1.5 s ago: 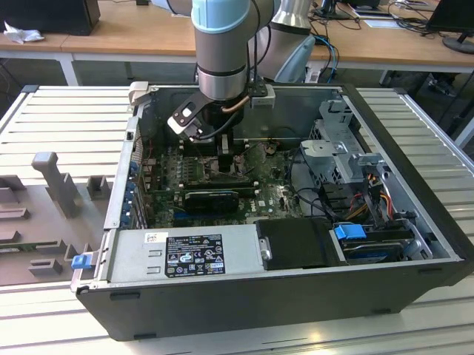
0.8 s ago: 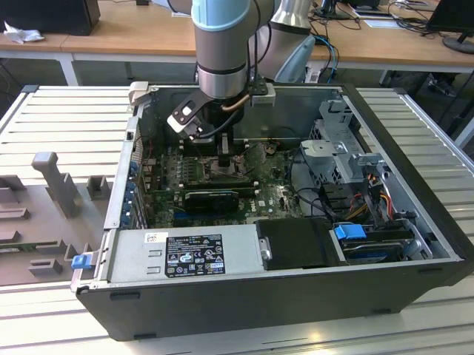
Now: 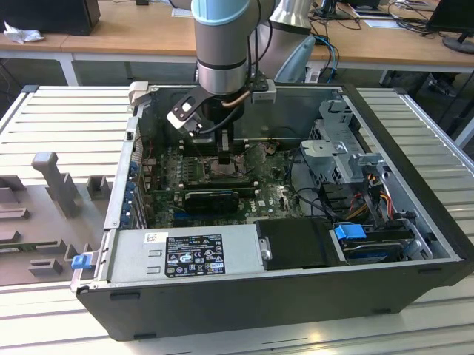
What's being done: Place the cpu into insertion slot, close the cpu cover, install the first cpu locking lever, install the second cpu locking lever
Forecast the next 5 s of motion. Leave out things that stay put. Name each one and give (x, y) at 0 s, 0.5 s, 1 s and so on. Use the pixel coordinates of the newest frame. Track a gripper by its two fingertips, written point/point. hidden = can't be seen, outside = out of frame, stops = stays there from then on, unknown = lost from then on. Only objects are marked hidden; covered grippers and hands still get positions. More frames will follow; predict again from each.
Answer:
gripper: (225, 172)/(225, 172) (226, 172)/(226, 172) (229, 170)/(229, 170) (231, 168)/(231, 168) (231, 167)/(231, 167) (233, 167)/(233, 167) (233, 166)/(233, 165) (235, 165)/(235, 165) (235, 162)/(235, 162) stops

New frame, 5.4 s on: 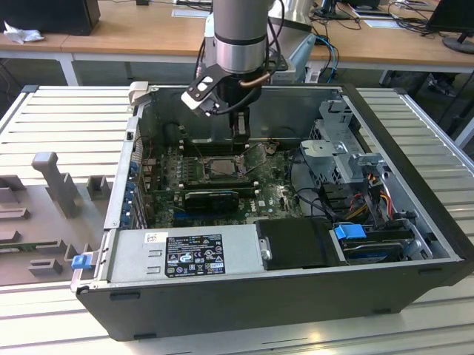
gripper: (238, 159)/(238, 159) (242, 158)/(242, 158) (243, 157)/(243, 157) (246, 156)/(246, 155) (248, 153)/(248, 153) (256, 153)/(256, 152) (261, 152)/(260, 152) (264, 151)/(264, 151) (267, 151)/(267, 150) (274, 150)/(274, 150) (277, 154)/(277, 154)

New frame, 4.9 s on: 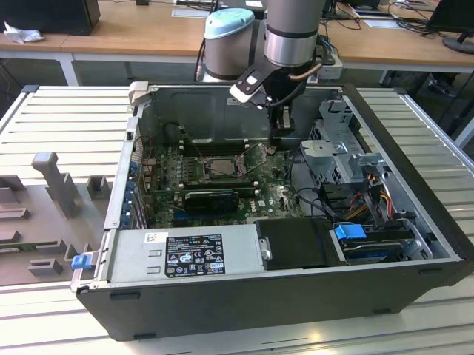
gripper: (276, 153)/(276, 153) (277, 158)/(277, 158) (274, 162)/(274, 162) (272, 162)/(272, 162) (269, 162)/(269, 162) (267, 162)/(267, 162) (264, 162)/(264, 162) stops

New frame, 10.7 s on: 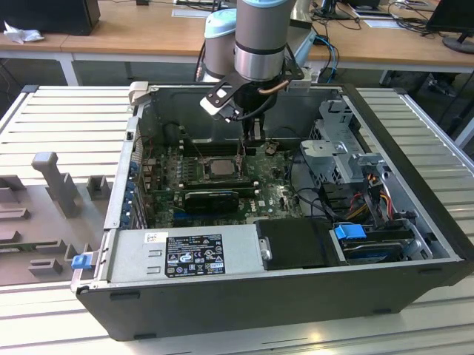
metal CPU socket cover: (240, 155) (234, 159) (229, 163) (223, 168) stops
gripper: (250, 163)/(250, 163) (250, 163)/(250, 163) (249, 163)/(249, 163) (248, 163)/(248, 163) (247, 163)/(247, 163) (246, 163)/(246, 163) (245, 163)/(245, 163) (242, 163)/(242, 163) (239, 166)/(239, 166) (234, 170)/(234, 170) (225, 172)/(225, 171)

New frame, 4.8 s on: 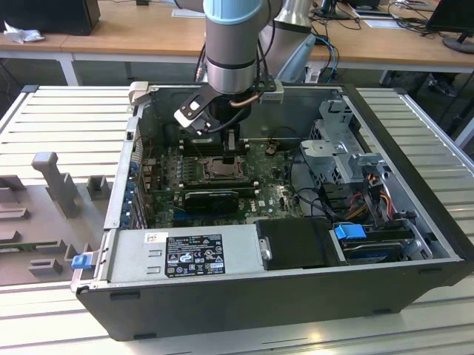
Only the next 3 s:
gripper: (230, 171)/(230, 171) (223, 172)/(223, 172) (221, 172)/(221, 172) (221, 170)/(221, 170) (221, 165)/(221, 165) (222, 155)/(222, 155) (221, 154)/(221, 154)

